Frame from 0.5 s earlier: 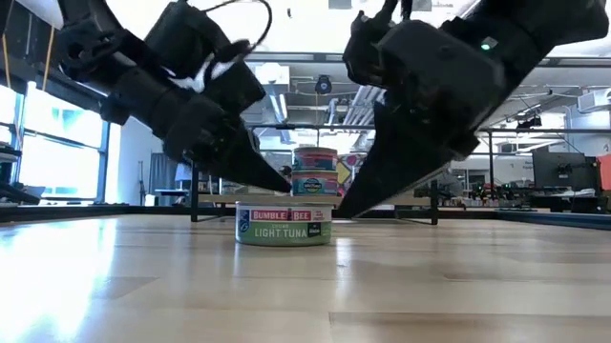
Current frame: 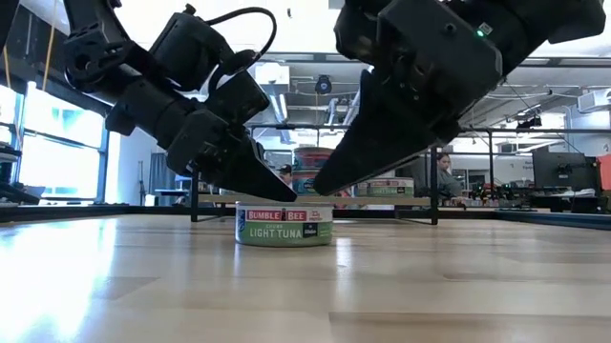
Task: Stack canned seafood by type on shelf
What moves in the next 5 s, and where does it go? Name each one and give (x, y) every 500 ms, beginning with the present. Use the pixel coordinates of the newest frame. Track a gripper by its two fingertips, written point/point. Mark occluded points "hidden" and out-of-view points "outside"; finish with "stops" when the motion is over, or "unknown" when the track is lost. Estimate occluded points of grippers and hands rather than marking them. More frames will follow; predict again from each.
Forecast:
green Bumble Bee tuna can: (284, 224) (280, 213) (277, 202) (273, 191) (316, 176) (358, 161) (385, 156) (390, 167) stops
robot's left gripper: (288, 210)/(288, 210) (286, 214)/(286, 214) (282, 220)/(282, 220) (282, 219)/(282, 219) (253, 196)/(253, 196) (240, 172)/(240, 172) (238, 175)/(238, 175) (238, 175)/(238, 175) (231, 139)/(231, 139) (184, 52)/(184, 52) (174, 60)/(174, 60)
robot's right gripper: (318, 189)/(322, 191) (311, 188)/(309, 173) (294, 193)/(294, 161) (266, 183)/(271, 160) (319, 120)/(321, 109) (359, 128)/(361, 119) (377, 153)/(378, 145) (379, 165)/(380, 151) (372, 115)/(376, 113) (462, 73)/(460, 77) (497, 51)/(497, 51)

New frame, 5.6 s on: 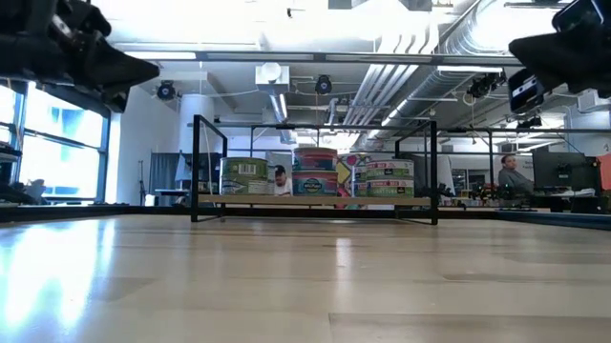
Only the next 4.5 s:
robot's left gripper: (159, 74)/(159, 74) (157, 80)/(157, 80) (157, 87)/(157, 87) (157, 87)/(157, 87) (135, 67)/(135, 67) (130, 64)/(130, 64) stops
robot's right gripper: (511, 48)/(511, 48) (496, 60)/(496, 60) (489, 69)/(489, 69) stops

